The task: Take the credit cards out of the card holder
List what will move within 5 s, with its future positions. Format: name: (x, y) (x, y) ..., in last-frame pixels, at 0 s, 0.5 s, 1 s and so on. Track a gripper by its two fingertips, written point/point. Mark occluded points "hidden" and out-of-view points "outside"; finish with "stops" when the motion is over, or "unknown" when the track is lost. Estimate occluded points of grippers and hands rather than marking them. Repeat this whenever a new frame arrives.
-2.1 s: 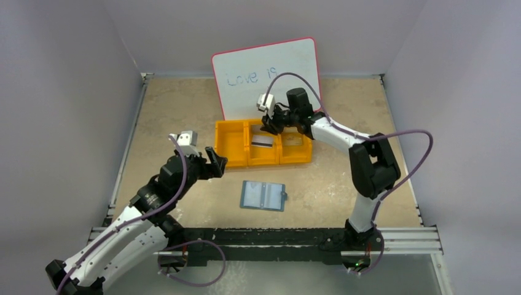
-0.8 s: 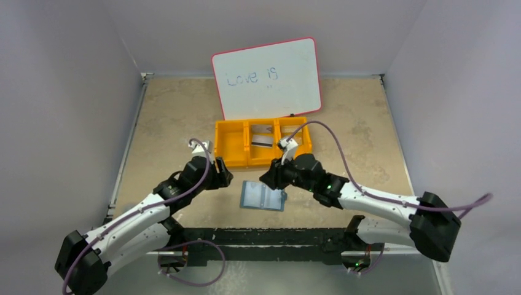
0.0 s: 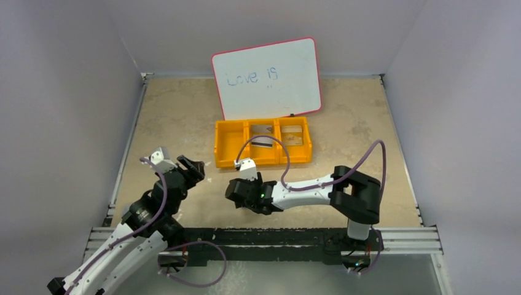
blue card holder: hidden hidden hidden hidden hidden hidden (265, 196) (267, 196) (274, 200) stops
left gripper: (204, 165)/(180, 156) (204, 165)/(181, 156) (206, 165)/(185, 155) (221, 167)/(203, 153) (225, 168)/(207, 152) (225, 168)/(206, 152) (225, 168)/(206, 152) (225, 168)/(206, 152) (231, 170)/(213, 154) (240, 174)/(223, 156) (256, 190)/(241, 169)
right gripper: (229, 189)/(234, 203) (228, 189)/(233, 202) (234, 191)/(238, 204) (234, 193)/(238, 205) (234, 194)/(238, 206) (234, 197)/(238, 209) (234, 200)/(238, 212) (238, 201)/(243, 213) (264, 205)/(266, 217) (276, 190)/(280, 200) (272, 192)/(279, 200)

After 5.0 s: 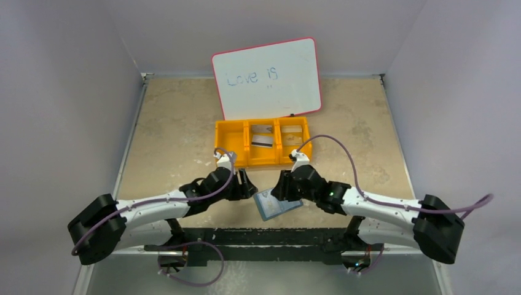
left gripper: (257, 191)/(243, 170) (261, 193)/(246, 171) (261, 195)/(248, 175) (260, 193)/(249, 177) (258, 192)/(250, 180) (255, 193)/(247, 181) (255, 194)/(247, 181) (258, 196)/(247, 176) (259, 196)/(251, 184) (261, 197)/(254, 187) (261, 197)/(254, 188)

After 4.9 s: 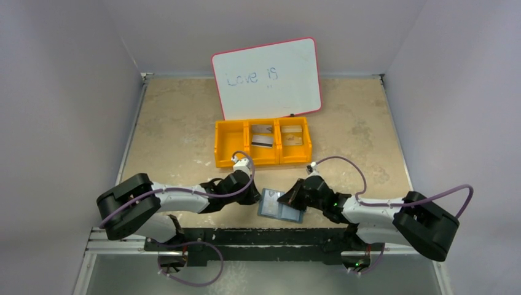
blue card holder: (282, 206) (277, 203) (274, 201) stops
silver credit card: (272, 203) (273, 201) (274, 199) (277, 195) (278, 190) (278, 191) (278, 193) stops
left gripper: (261, 197)/(255, 187) (256, 197)/(250, 188) (250, 196)/(245, 188) (247, 193)/(242, 184) (250, 184)/(243, 171) (260, 174)/(248, 156) (271, 183)/(260, 167) (273, 190)/(266, 177) (272, 194)/(267, 181) stops
right gripper: (278, 199)/(282, 202) (279, 196)/(282, 199) (280, 193)/(283, 197) (281, 189)/(284, 193) (280, 184)/(283, 189) (279, 185)/(283, 190) (277, 186)/(282, 190) stops

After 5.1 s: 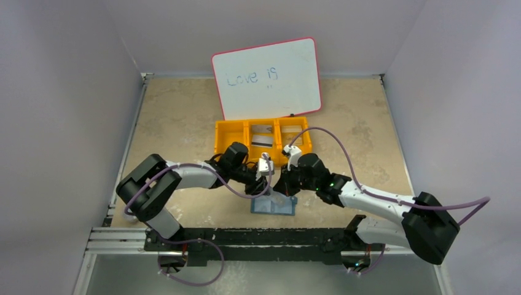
silver credit card: (278, 196) (277, 193) (273, 183) (269, 171) (261, 169) (260, 172) (260, 175) stops
left gripper: (271, 192)/(268, 185) (269, 192)/(268, 187) (265, 184)/(264, 180) (261, 176)/(259, 172) (254, 175)/(252, 171) (253, 177)/(250, 173) (253, 180)/(251, 176) stops
right gripper: (274, 187)/(278, 192) (274, 187)/(279, 192) (275, 175)/(287, 187) (274, 161)/(289, 175) (271, 165)/(289, 177) (269, 167)/(283, 177) (266, 170)/(276, 177) (265, 172)/(272, 177) (263, 173)/(272, 177) stops

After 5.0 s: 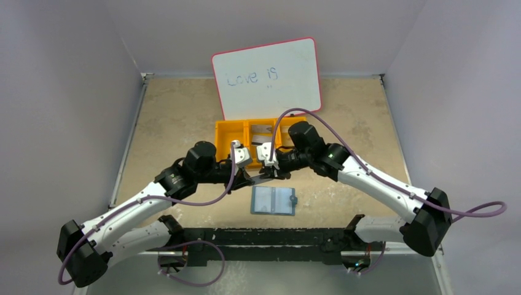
silver credit card: (260, 178) (260, 180) (258, 173) (263, 145) (262, 130) stops
left gripper: (253, 182)/(251, 178) (252, 183)/(250, 178) (252, 183)/(242, 170) (239, 164)/(224, 158) (240, 164)/(226, 156) (241, 165)/(228, 156) (242, 165)/(228, 156) (242, 165)/(228, 156) (243, 165)/(229, 156) (243, 165)/(229, 156) (239, 164)/(223, 154)
right gripper: (260, 173)/(268, 178) (260, 174)/(265, 178) (260, 170)/(265, 174) (264, 143)/(268, 147) (263, 129)/(266, 133) (259, 128)/(263, 131) (257, 127)/(261, 130) (257, 126)/(261, 130) (256, 126)/(262, 130) (258, 125)/(266, 130) (262, 135)/(272, 142)

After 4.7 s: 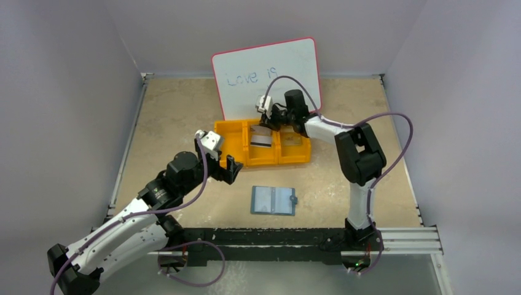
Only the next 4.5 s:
left gripper: (243, 165)/(229, 156) (236, 163)/(218, 153) (227, 161)/(204, 149) (217, 157)/(194, 149) (215, 156)/(193, 149) (218, 158)/(196, 149) (220, 158)/(198, 148) (218, 158)/(196, 148) (222, 160)/(202, 149) (232, 166)/(215, 151)
right gripper: (260, 123)/(269, 129) (264, 146)/(274, 154) (265, 171)/(276, 183) (251, 192)/(258, 204) (244, 201)/(249, 213) (242, 203)/(247, 215) (243, 204)/(248, 215) (241, 204)/(246, 215) (246, 202)/(251, 214) (255, 191)/(257, 209)

